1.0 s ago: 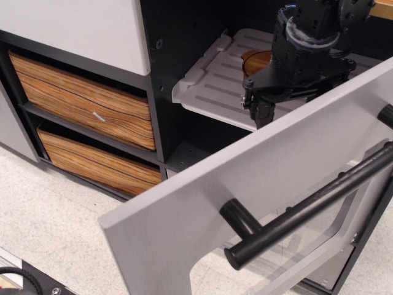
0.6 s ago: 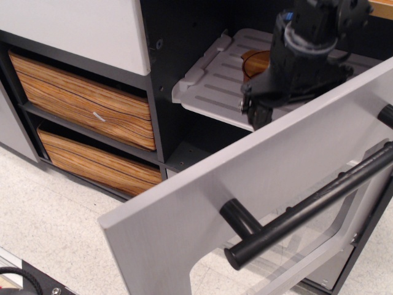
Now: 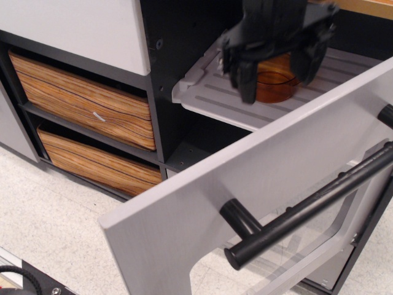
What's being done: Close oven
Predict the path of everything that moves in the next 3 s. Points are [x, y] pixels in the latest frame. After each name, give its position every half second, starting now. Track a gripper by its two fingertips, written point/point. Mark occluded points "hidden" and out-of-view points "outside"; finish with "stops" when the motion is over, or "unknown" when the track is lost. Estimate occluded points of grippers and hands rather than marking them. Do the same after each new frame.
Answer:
gray oven door with black handle: [276, 215] [276, 215] [276, 215] [272, 211] [249, 187] [249, 126] [265, 109]
black robot gripper: [249, 103]/[305, 84] [304, 70]/[364, 46] [378, 88]/[392, 59] [375, 141]/[392, 110] [336, 122]/[392, 92] [293, 88]/[349, 57] [266, 146]/[322, 124]

